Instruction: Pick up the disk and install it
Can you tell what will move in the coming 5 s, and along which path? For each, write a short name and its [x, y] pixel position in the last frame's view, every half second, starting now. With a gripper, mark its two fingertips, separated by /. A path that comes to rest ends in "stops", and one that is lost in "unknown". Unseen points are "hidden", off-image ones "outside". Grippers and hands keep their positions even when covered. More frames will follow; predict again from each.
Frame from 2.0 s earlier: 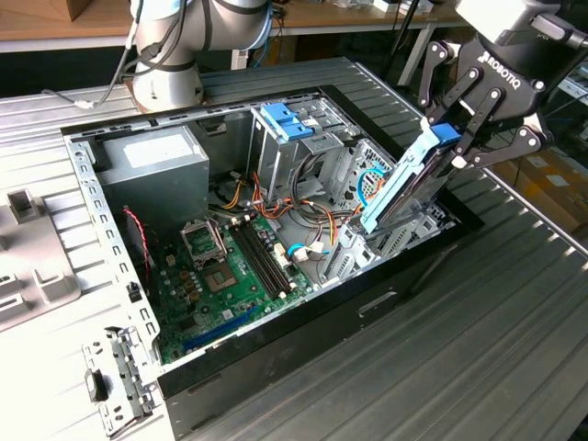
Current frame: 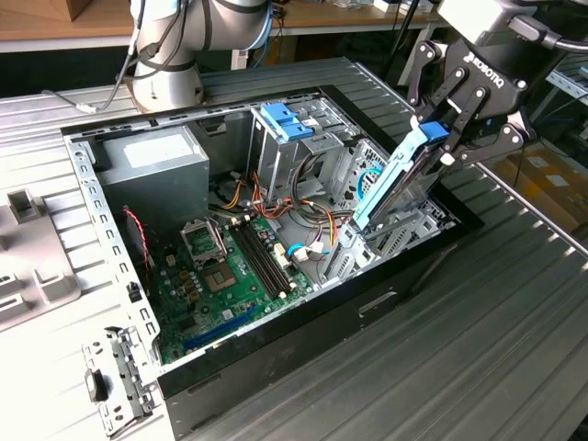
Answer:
hard disk in blue caddy: [405, 173] [403, 174] [402, 177] [400, 180] [398, 183] [396, 187] [394, 190] [393, 191] [393, 192] [392, 193] [388, 199]
gripper: [417, 146]/[432, 164] [415, 147]/[431, 165] [414, 150]/[430, 167] [412, 153]/[427, 170] [410, 156]/[425, 174] [409, 160]/[424, 177] [407, 162]/[422, 180] [407, 164]/[421, 181] stops

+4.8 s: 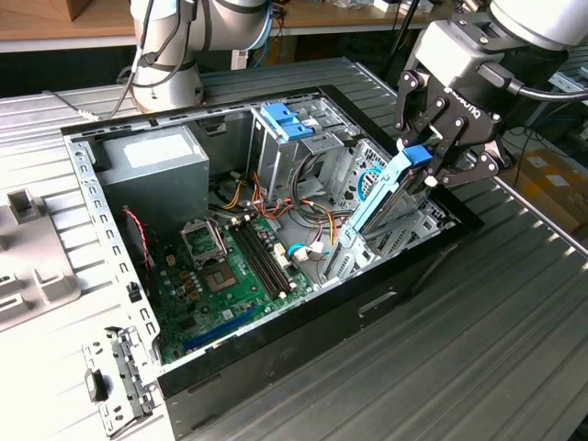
hard disk in blue caddy: [391, 194] [384, 208] [376, 222] [368, 236] stops
gripper: [405, 167]/[420, 184] [405, 166]/[420, 184] [402, 162]/[424, 188] [402, 162]/[424, 188] [409, 172]/[415, 179] [412, 175]/[412, 176] [412, 175]/[412, 176] [415, 174]/[416, 175] [419, 173]/[419, 173] [423, 171]/[423, 171] [427, 169]/[427, 170]

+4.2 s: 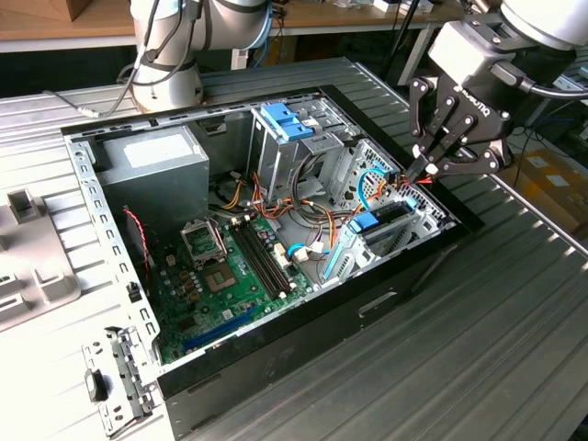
gripper: [420, 172]/[421, 172] [424, 170]/[425, 171] [428, 169]/[429, 169] [433, 167]/[433, 167] [434, 168]/[434, 169] [435, 171]/[436, 171] [438, 171]/[438, 171] stops

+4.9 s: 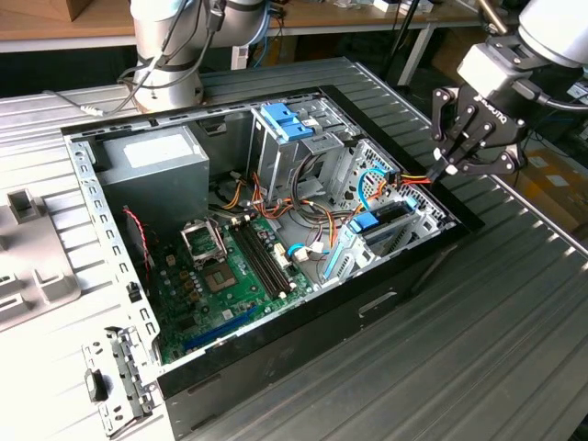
gripper: [441, 170]/[441, 171] [443, 169]/[444, 169] [443, 168]/[445, 170] [438, 162]/[450, 176] [436, 160]/[453, 178] [433, 162]/[452, 179] stops

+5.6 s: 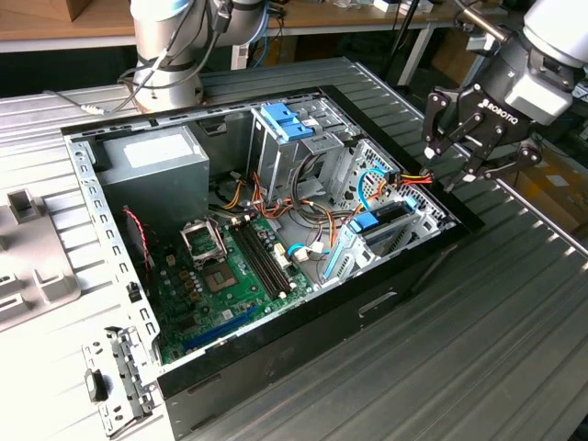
gripper: [431, 166]/[454, 179] [435, 167]/[457, 179] [436, 168]/[458, 180] [435, 170]/[457, 181] [435, 173]/[456, 183] [435, 175]/[456, 183] [433, 171]/[454, 180] [434, 172]/[455, 180] [434, 173]/[455, 180] [436, 173]/[453, 180] [442, 176]/[447, 178]

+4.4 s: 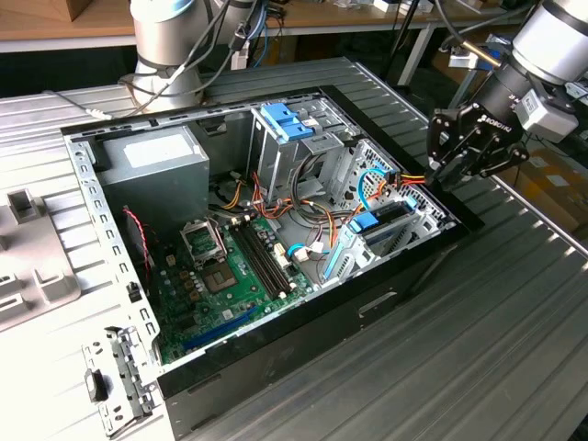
power cable with black connector: [423, 179] [426, 180] [427, 181] [426, 180] [422, 177] [417, 177] [413, 179] [408, 181] [403, 184] [399, 186] [396, 186]
gripper: [434, 173]/[455, 180] [441, 176]/[447, 178] [441, 176]/[447, 178] [441, 175]/[446, 177] [438, 173]/[443, 175] [432, 172]/[437, 173] [425, 174]/[430, 176] [421, 176]/[426, 178] [418, 179]/[423, 181] [416, 180]/[421, 182] [413, 181]/[418, 183]

